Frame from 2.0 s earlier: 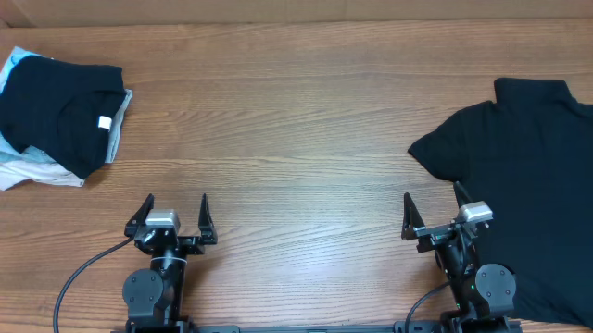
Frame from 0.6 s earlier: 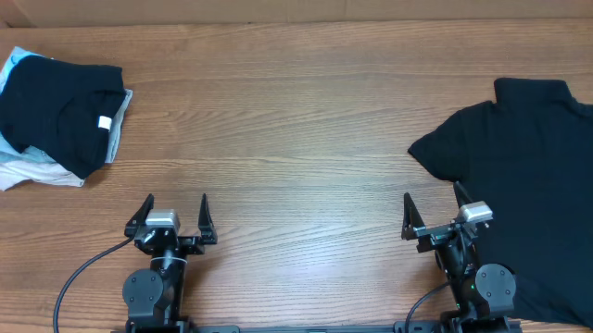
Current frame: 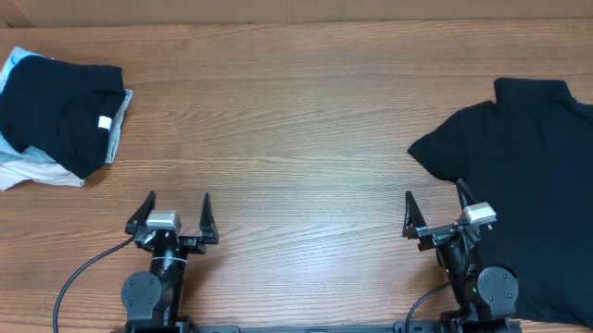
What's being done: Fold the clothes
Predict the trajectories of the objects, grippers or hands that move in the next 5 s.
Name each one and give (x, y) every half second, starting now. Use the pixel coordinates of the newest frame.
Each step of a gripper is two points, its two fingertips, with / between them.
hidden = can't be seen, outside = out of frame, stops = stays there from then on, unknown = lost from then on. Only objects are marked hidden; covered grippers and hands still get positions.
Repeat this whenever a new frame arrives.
black t-shirt: (539, 192) (539, 192) (539, 192) (539, 192) (539, 192) (518, 191) (411, 186) (389, 185) (388, 185) (378, 183) (343, 181)
robot's left gripper: (156, 194)/(206, 195) (132, 174)/(193, 180) (143, 143)/(199, 145) (168, 154)/(219, 160) (168, 161)/(219, 165) (164, 161)/(215, 165) (118, 142)/(179, 139) (200, 137)/(201, 137) (285, 153)/(285, 153) (246, 150)/(246, 150) (166, 171)/(166, 171)
robot's right gripper: (409, 194)/(457, 182) (422, 192)/(474, 181) (392, 147)/(437, 145) (395, 133)/(431, 141) (411, 138)/(437, 150) (403, 148)/(403, 148) (236, 227)/(255, 217) (338, 137)/(363, 142) (403, 136)/(431, 151) (407, 164)/(437, 179) (412, 183)/(441, 201)

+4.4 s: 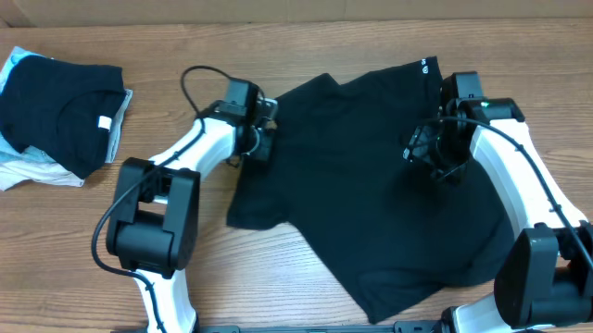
black t-shirt: (385, 183) (350, 181) (315, 179) (289, 177) (296, 175) (294, 173) (288, 172) (271, 166) (255, 159) stops
robot's left gripper: (263, 150)/(264, 150) (169, 167)/(170, 167) (150, 140)/(152, 139) (159, 149)/(163, 147) (166, 146)/(169, 146) (212, 105)/(213, 105) (246, 124)/(246, 124) (189, 125)/(189, 125) (182, 133)/(194, 128) (157, 103)/(175, 98) (158, 122)/(182, 115)
robot's right gripper: (408, 160)/(436, 174) (411, 182)/(441, 201) (424, 181)/(449, 200) (460, 164)/(470, 177) (475, 157)/(475, 158) (470, 113)/(476, 120) (408, 179)/(415, 183) (358, 214)/(367, 214) (348, 200)/(370, 201) (365, 197)/(369, 197) (408, 170)/(421, 176)

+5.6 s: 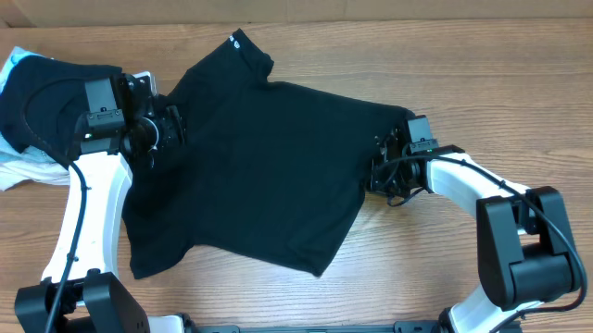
black t-shirt: (256, 159) (272, 156) (288, 152) (304, 149) (305, 149) (305, 148) (308, 148) (317, 150) (326, 153) (332, 154) (332, 154)
robot's left gripper: (159, 129)/(184, 122) (156, 129)/(187, 121) (162, 131)/(195, 124) (167, 142)/(200, 134) (166, 143)/(201, 135) (187, 161)/(210, 155) (200, 168)/(225, 163) (199, 167)/(226, 162) (198, 183)/(226, 176) (199, 212)/(228, 207) (201, 211)/(231, 205)
robot's right gripper: (363, 188)/(364, 188) (432, 140)/(442, 146) (393, 175)/(410, 181) (369, 207)/(384, 208) (390, 212)/(401, 212) (402, 214)/(402, 214) (456, 188)/(457, 188) (482, 212)/(502, 223) (451, 190)/(478, 207) (444, 179)/(474, 201) (468, 210)/(482, 230)

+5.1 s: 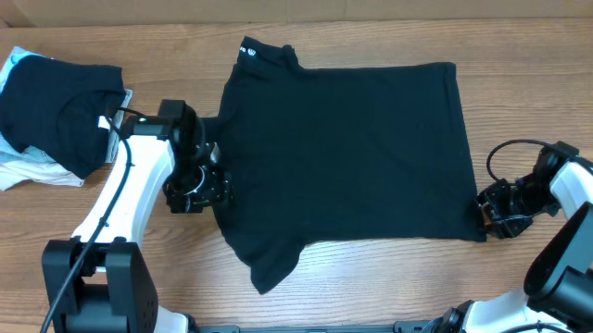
black t-shirt: (332, 154) (332, 154) (331, 154) (330, 155) (333, 150) (337, 145) (337, 142) (337, 144) stops
robot's left gripper: (203, 212)/(234, 206) (219, 241)/(259, 235) (233, 269)/(269, 257) (259, 275)/(265, 274) (249, 264)/(249, 264) (242, 194)/(242, 194) (241, 162)/(241, 162) (236, 203)/(236, 203) (241, 201)/(241, 201) stops
robot's right gripper: (467, 211)/(480, 229) (465, 216)/(466, 216) (458, 211)/(458, 211) (457, 211)/(457, 211) (463, 207)/(464, 207) (464, 178)/(465, 178) (468, 175)/(468, 175) (478, 215)/(480, 217) (460, 229)/(472, 247) (456, 240)/(457, 241) (466, 234)/(466, 234)

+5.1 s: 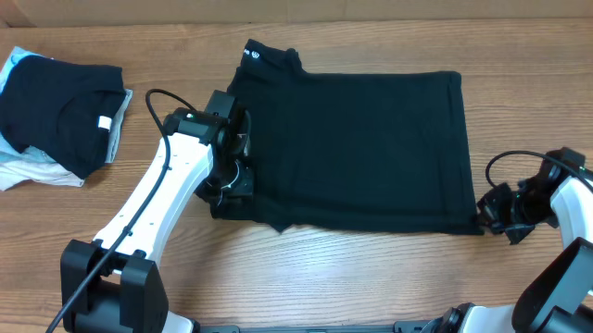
black t-shirt: (338, 147) (338, 141) (338, 138) (338, 136) (337, 136) (337, 136) (331, 143) (319, 155) (310, 165) stops
robot's left gripper: (242, 201)/(242, 201) (242, 174)/(242, 174) (239, 157)/(239, 157) (231, 158)/(231, 158) (212, 165)/(244, 168) (201, 195)/(227, 195) (216, 191)/(216, 191) (197, 209)/(197, 209) (167, 220)/(194, 214) (184, 76)/(215, 75) (209, 78)/(242, 82)
robot's right gripper: (473, 223)/(473, 223) (475, 194)/(475, 195) (472, 184)/(473, 184) (472, 170)/(472, 171) (458, 179)/(472, 203) (458, 195)/(476, 220) (459, 188)/(477, 213) (453, 217)/(453, 218) (452, 210)/(466, 228) (454, 125)/(467, 137) (444, 131)/(459, 144)

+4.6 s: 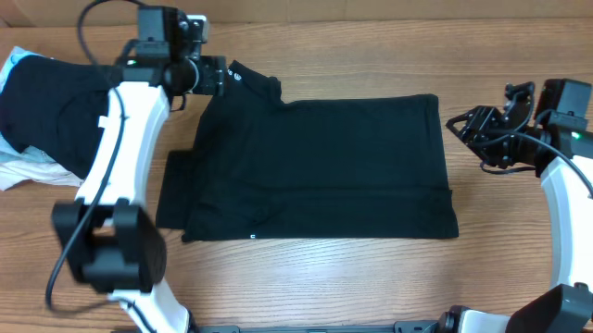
black t-shirt: (310, 165) (310, 165) (310, 165) (311, 166) (312, 168) (312, 170) (312, 171) (312, 171) (313, 173) (314, 181) (313, 184)
robot's left gripper: (194, 72)/(227, 74) (210, 77)/(243, 81) (226, 73)/(249, 77) (241, 79)/(241, 79) (229, 83)/(229, 83) (231, 102)/(231, 102) (230, 109)/(230, 109) (230, 113)/(230, 113) (230, 119)/(230, 119) (224, 135)/(224, 135) (222, 132)/(223, 132)
robot's right gripper: (447, 126)/(461, 138) (444, 132)/(459, 145) (445, 138)/(461, 152) (452, 138)/(466, 149) (447, 113)/(464, 124) (417, 99)/(434, 106) (425, 98)/(444, 106) (423, 99)/(431, 103) (435, 104)/(436, 105) (449, 112)/(450, 113) (454, 110)/(469, 121)

